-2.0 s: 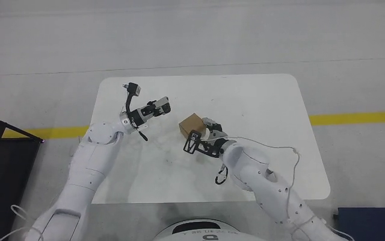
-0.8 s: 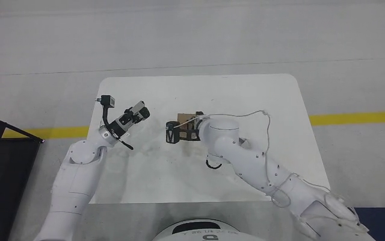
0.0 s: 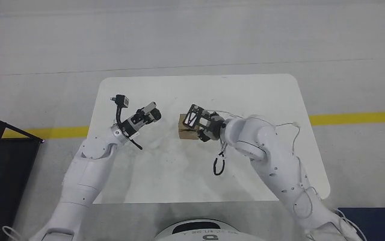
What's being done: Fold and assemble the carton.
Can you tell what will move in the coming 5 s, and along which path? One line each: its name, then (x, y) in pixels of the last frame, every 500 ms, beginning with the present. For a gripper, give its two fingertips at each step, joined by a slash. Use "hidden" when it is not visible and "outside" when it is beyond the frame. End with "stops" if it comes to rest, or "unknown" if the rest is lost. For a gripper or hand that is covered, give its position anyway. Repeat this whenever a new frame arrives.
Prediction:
small brown cardboard carton: (189, 127) (186, 128) (183, 129) (189, 132) (199, 135) (208, 138) stops
robot's left gripper: (159, 111)/(155, 104) (157, 115)/(154, 108) (156, 116)/(152, 110) (156, 117)/(152, 111) (157, 118)/(153, 111) (164, 115)/(160, 107) (172, 111)/(158, 96) (178, 122)/(169, 105) (186, 120)/(183, 107) (195, 128)/(202, 118) (193, 133)/(208, 126)
robot's right gripper: (190, 137)/(204, 111) (183, 136)/(198, 108) (180, 134)/(193, 110) (179, 125)/(185, 115) (194, 119)/(194, 118) (214, 134)/(219, 131) (201, 153)/(221, 137) (226, 134)/(248, 130) (220, 134)/(236, 131) (210, 136)/(228, 131) (206, 138)/(223, 132)

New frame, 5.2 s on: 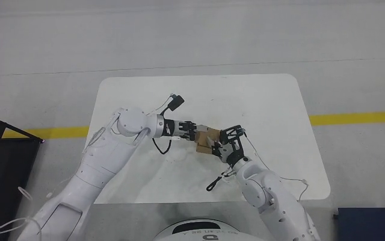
robot's left gripper: (195, 134)/(208, 129) (199, 132)/(208, 131) (206, 133)/(207, 133) (189, 124)/(205, 119) (172, 131)/(190, 127) (169, 133)/(189, 131) (174, 132)/(194, 131) stops
robot's right gripper: (204, 139)/(221, 132) (202, 140)/(219, 133) (201, 141)/(220, 133) (209, 135)/(228, 130) stops

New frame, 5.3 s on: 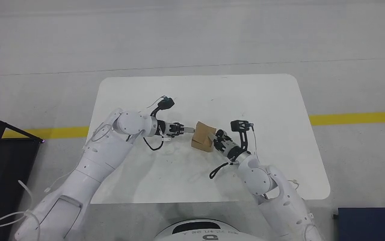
robot's left gripper: (174, 131)/(195, 130) (171, 129)/(192, 128) (174, 129)/(195, 128) (174, 127)/(195, 127) (181, 119)/(201, 122) (177, 124)/(197, 130) (176, 125)/(197, 133) (180, 120)/(200, 124) (172, 124)/(191, 127) (172, 129)/(190, 133) (172, 126)/(191, 130)
robot's right gripper: (208, 133)/(217, 133) (207, 132)/(216, 133) (207, 133)/(216, 133) (207, 133)/(216, 133) (206, 134)/(216, 134) (207, 134)/(216, 134) (209, 133)/(219, 133) (215, 131)/(225, 130) (221, 132)/(223, 132) (210, 135)/(222, 134) (209, 133)/(221, 133)

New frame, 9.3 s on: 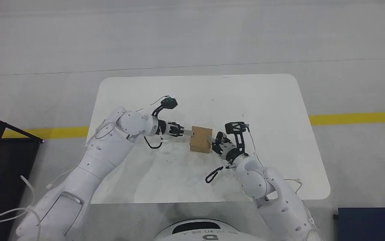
robot's left gripper: (174, 129)/(194, 134) (176, 129)/(195, 134) (176, 128)/(196, 133) (177, 127)/(196, 132) (178, 125)/(197, 130) (177, 125)/(196, 131) (178, 127)/(197, 132) (172, 121)/(191, 124) (163, 120)/(181, 121) (162, 125)/(181, 127) (167, 133)/(186, 135)
robot's right gripper: (206, 136)/(218, 135) (206, 136)/(219, 135) (204, 136)/(224, 135) (205, 137)/(229, 135) (205, 137)/(229, 135) (206, 137)/(226, 136) (207, 138)/(228, 136) (198, 148)/(224, 135) (202, 151)/(226, 137) (205, 149)/(230, 135) (206, 134)/(223, 129)

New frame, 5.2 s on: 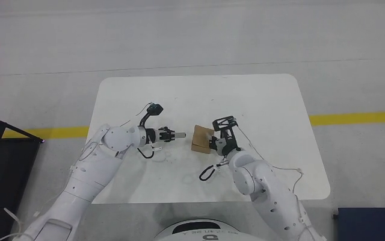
robot's left gripper: (168, 133)/(186, 135) (169, 132)/(188, 135) (172, 132)/(190, 135) (175, 134)/(194, 142) (175, 132)/(194, 141) (175, 124)/(194, 129) (156, 116)/(169, 113) (157, 117)/(166, 111) (158, 118)/(168, 113) stops
robot's right gripper: (203, 134)/(222, 129) (202, 136)/(221, 131) (201, 136)/(219, 131) (201, 136)/(219, 131) (201, 135)/(219, 130) (198, 135)/(219, 127) (192, 133)/(215, 122) (203, 135)/(203, 135) (199, 136)/(199, 136) (198, 135)/(198, 135) (191, 156)/(191, 156)

